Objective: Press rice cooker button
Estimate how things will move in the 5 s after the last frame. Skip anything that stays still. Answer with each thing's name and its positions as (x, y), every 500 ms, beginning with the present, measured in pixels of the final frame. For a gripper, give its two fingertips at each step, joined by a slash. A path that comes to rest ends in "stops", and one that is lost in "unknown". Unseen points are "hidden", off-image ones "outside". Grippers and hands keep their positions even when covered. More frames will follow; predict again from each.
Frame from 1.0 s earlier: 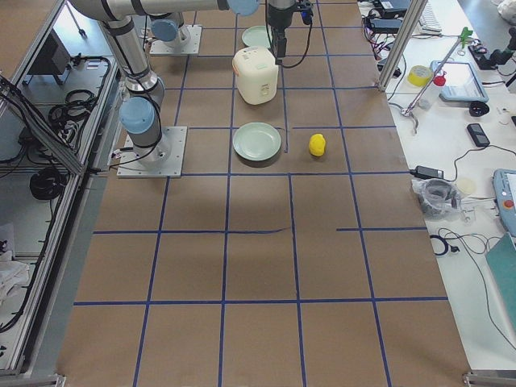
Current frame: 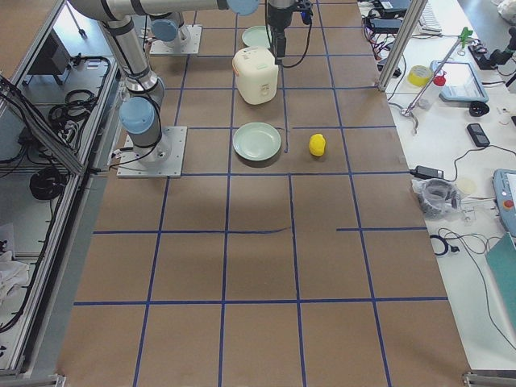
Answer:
black robot gripper: (280, 62)/(280, 60) (279, 61)/(279, 60) (279, 62)/(279, 60) (280, 62)/(280, 60) (278, 59)/(278, 58) (273, 52)/(273, 50) (269, 48)/(269, 47) (265, 53)/(265, 52) (261, 58)/(261, 56) (260, 62)/(260, 60) (259, 65)/(259, 63)

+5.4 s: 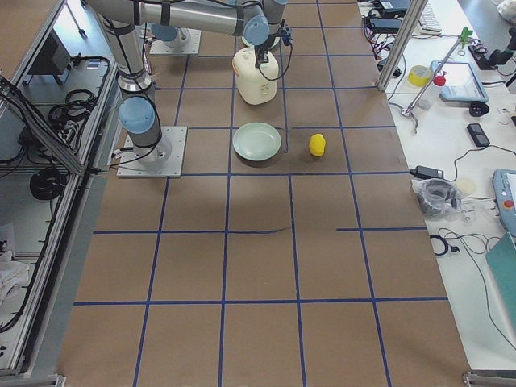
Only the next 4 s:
cream rice cooker lid: (254, 60) (254, 58) (255, 56) (253, 49) (249, 35) stops
black robot gripper: (258, 67)/(258, 65) (260, 62)/(260, 60) (262, 57)/(262, 55) (267, 52)/(267, 50) (278, 47)/(278, 45) (284, 54)/(284, 52) (288, 63)/(288, 61) (285, 65)/(285, 63) (281, 66)/(281, 65)

